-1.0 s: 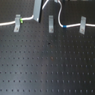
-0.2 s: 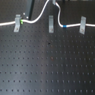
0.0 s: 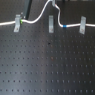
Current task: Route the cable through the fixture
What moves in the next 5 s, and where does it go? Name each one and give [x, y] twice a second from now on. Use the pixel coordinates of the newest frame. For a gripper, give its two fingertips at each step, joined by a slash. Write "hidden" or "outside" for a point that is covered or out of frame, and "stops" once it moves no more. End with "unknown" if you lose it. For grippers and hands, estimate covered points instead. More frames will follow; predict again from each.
white cable: [48, 18] [48, 19] [47, 20] [47, 20] [47, 20] [47, 21] [47, 21] [47, 21] [47, 21] stops
robot gripper: [54, 6]/[54, 4] [55, 11]/[55, 9] [56, 15]/[56, 13] [55, 14]/[55, 13] [54, 14]/[54, 12] [51, 14]/[52, 13] [51, 17]/[51, 15] [47, 17]/[47, 15] [48, 19]/[48, 17] [47, 22]/[47, 20] [46, 22]/[46, 20]

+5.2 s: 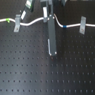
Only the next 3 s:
robot gripper: [45, 22]/[45, 20] [45, 22]/[45, 20] [45, 22]/[45, 20] [43, 22]/[44, 20] [42, 22]/[42, 20] [43, 24]/[44, 22] [44, 24]/[44, 23]

